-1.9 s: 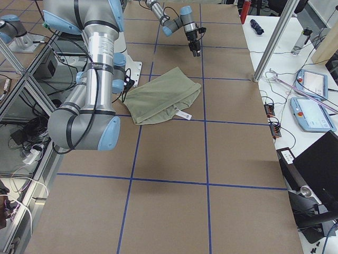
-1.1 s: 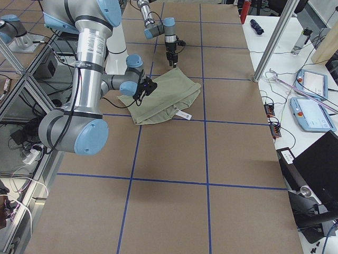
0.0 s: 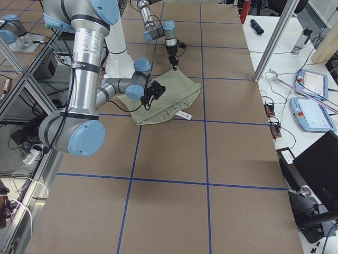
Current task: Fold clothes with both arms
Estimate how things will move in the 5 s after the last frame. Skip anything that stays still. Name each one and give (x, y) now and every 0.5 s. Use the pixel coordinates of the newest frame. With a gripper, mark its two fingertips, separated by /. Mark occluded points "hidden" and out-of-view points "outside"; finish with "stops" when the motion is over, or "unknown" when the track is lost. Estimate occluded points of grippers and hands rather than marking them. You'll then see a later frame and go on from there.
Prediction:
olive green shirt with tag: (161, 96) (177, 90) (193, 83) (196, 82) stops
robot's left gripper: (178, 70)/(178, 70) (206, 61)/(206, 61) (225, 61)/(225, 61) (218, 57)/(221, 57) (207, 50)/(210, 50) stops
robot's right gripper: (158, 96)/(149, 106) (158, 95)/(150, 105) (162, 90)/(153, 99) (166, 84)/(158, 94) (161, 78)/(158, 86) (158, 81)/(161, 86) (158, 85)/(162, 89) (159, 85)/(162, 88) (161, 86)/(161, 86) (163, 93)/(163, 93) (160, 97)/(160, 97)

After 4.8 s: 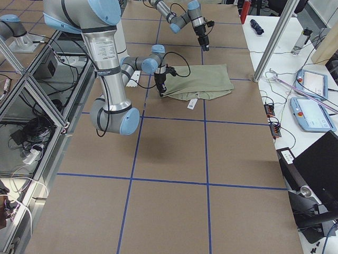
robot's right gripper: (161, 97)/(161, 97) (159, 97)/(160, 98) (164, 90)/(167, 96) (176, 88)/(181, 94) (179, 92)/(184, 98) (188, 103)/(195, 109) (196, 96)/(203, 102) (201, 85)/(206, 91) (198, 88)/(203, 94) (200, 92)/(205, 98) (206, 100)/(213, 106)

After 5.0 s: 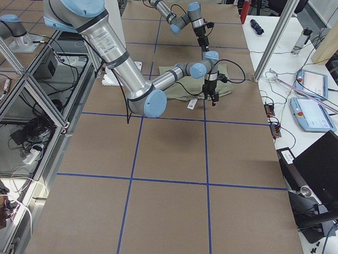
robot's right gripper: (206, 101)/(213, 107) (204, 90)/(209, 97) (188, 84)/(190, 92) (176, 81)/(172, 89) (171, 84)/(162, 91) (170, 87)/(162, 93) (169, 88)/(161, 94) (169, 91)/(161, 96) (166, 95)/(163, 98) (166, 94)/(163, 96) (166, 92)/(166, 92)

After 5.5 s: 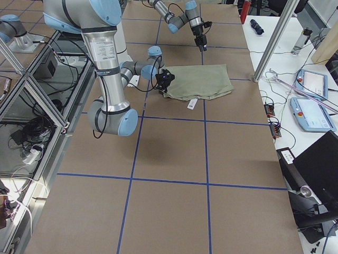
robot's left gripper: (202, 52)/(206, 52) (196, 54)/(200, 53) (190, 54)/(194, 53) (178, 61)/(182, 61) (168, 64)/(171, 65) (161, 66)/(165, 68) (159, 66)/(163, 68) (159, 67)/(162, 69) (160, 67)/(160, 67) (168, 61)/(168, 61) (193, 53)/(193, 53)
robot's right gripper: (166, 92)/(166, 93) (164, 92)/(164, 93) (160, 92)/(159, 92) (159, 93)/(159, 93) (159, 92)/(159, 93) (159, 91)/(159, 92) (159, 91)/(159, 92) (159, 92)/(159, 92) (159, 91)/(159, 92) (168, 85)/(168, 85) (192, 81)/(192, 81)

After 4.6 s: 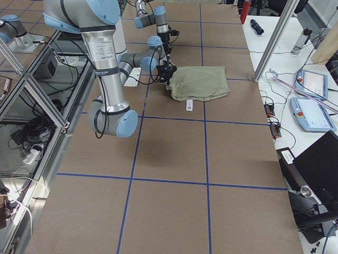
olive green shirt with tag: (198, 83) (202, 83) (206, 83) (211, 83) stops
robot's left gripper: (170, 60)/(170, 60) (195, 53)/(195, 53) (212, 55)/(212, 55) (221, 59)/(221, 59) (225, 53)/(229, 54) (224, 49)/(227, 49) (219, 44)/(221, 44) (217, 43)/(220, 43) (218, 41)/(220, 41) stops
robot's right gripper: (171, 84)/(170, 84) (195, 81)/(195, 81) (216, 84)/(215, 84) (222, 86)/(221, 87) (235, 88)/(232, 94) (230, 83)/(227, 92) (219, 79)/(216, 88) (218, 77)/(216, 86) (221, 81)/(217, 88) (223, 80)/(217, 84) (219, 81)/(214, 85)

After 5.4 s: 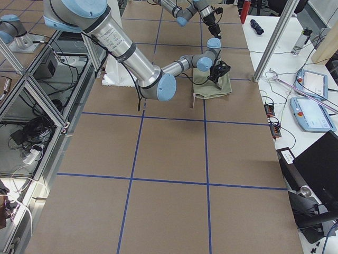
robot's left gripper: (218, 40)/(220, 40) (218, 40)/(220, 40) (217, 40)/(220, 40) (217, 41)/(219, 41) (214, 41)/(217, 42) (212, 29)/(213, 31) (209, 11)/(208, 13) (203, 1)/(202, 5) outside/(199, 1) outside outside
robot's right gripper: (216, 82)/(216, 83) (223, 85)/(222, 85) (232, 87)/(232, 87) (236, 89)/(235, 90) (243, 91)/(238, 99) (242, 113)/(239, 125) (235, 129)/(235, 144) (214, 142)/(217, 159) (202, 141)/(204, 158) (201, 138)/(202, 155) (202, 142)/(203, 159)

